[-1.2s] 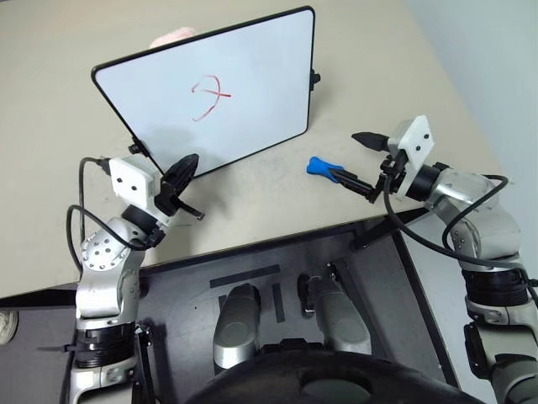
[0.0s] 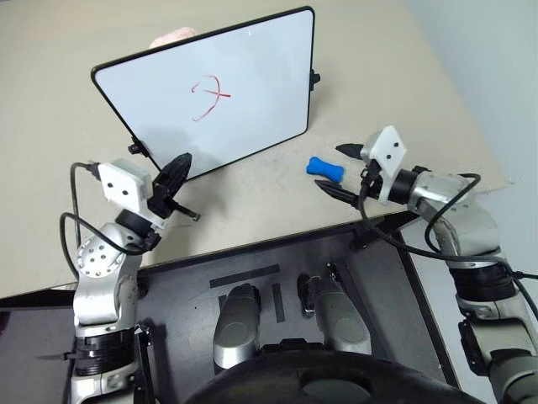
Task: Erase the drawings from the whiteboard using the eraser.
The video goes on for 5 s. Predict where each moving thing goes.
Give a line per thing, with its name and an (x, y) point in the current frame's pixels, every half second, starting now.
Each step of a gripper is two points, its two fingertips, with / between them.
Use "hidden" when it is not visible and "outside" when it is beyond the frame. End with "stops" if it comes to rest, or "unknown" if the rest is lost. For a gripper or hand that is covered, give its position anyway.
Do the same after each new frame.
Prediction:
blue bone-shaped eraser: (324, 169) (324, 169) (324, 157) (286, 128) (221, 99) (212, 100) (209, 110) (197, 107) (184, 80) (175, 72) (172, 85)
black-framed whiteboard: (213, 94) (213, 94) (211, 94) (208, 94) (204, 93) (199, 92) (195, 92) (191, 92) stops
right gripper: (335, 148)/(314, 181) (336, 152)/(316, 182) (331, 147)/(318, 164) (288, 126)/(282, 125) (224, 100)/(218, 86) (215, 101)/(208, 86) (212, 111)/(205, 96) (201, 107)/(194, 93) (189, 81)/(181, 65) (182, 74)/(172, 57) (179, 86)/(169, 71)

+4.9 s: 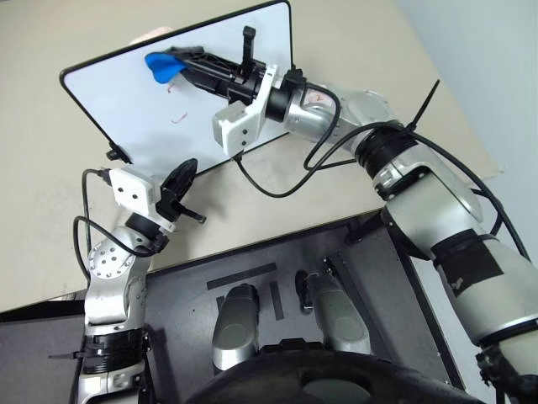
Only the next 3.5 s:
blue bone-shaped eraser: (169, 67) (177, 129) (155, 87) (167, 109) (201, 103) (289, 162) (296, 199) (298, 202)
black-framed whiteboard: (188, 92) (190, 92) (187, 91) (189, 91) (191, 90) (199, 92) stops
right gripper: (177, 69)/(166, 52) (183, 131)/(174, 118) (162, 89)/(154, 72) (174, 110)/(165, 96) (206, 102)/(199, 94) (290, 153)/(288, 165) (303, 171)/(301, 198) (324, 140)/(311, 183)

